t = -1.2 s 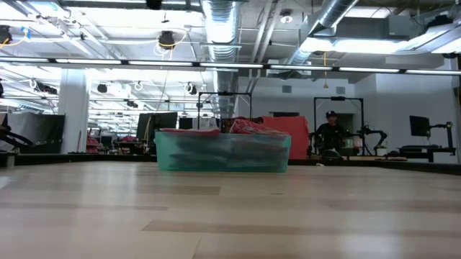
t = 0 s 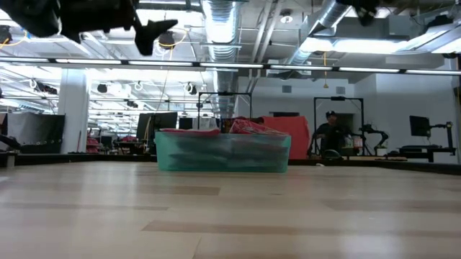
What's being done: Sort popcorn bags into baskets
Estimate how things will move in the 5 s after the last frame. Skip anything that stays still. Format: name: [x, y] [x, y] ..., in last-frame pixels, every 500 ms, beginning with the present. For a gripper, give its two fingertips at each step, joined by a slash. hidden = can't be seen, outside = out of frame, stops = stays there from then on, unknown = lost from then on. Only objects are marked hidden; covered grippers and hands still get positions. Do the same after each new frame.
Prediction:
robot's left gripper: [178, 16]/outside [176, 34]/[170, 7] [164, 55]/[158, 29] [136, 16]/outside [129, 74]/[129, 53] [126, 85]/[130, 67] stops
robot's right gripper: outside [384, 18]/[382, 21] [360, 54]/[359, 57] [353, 69]/[353, 71] [355, 82]/[355, 85] [357, 87]/[356, 89] stops

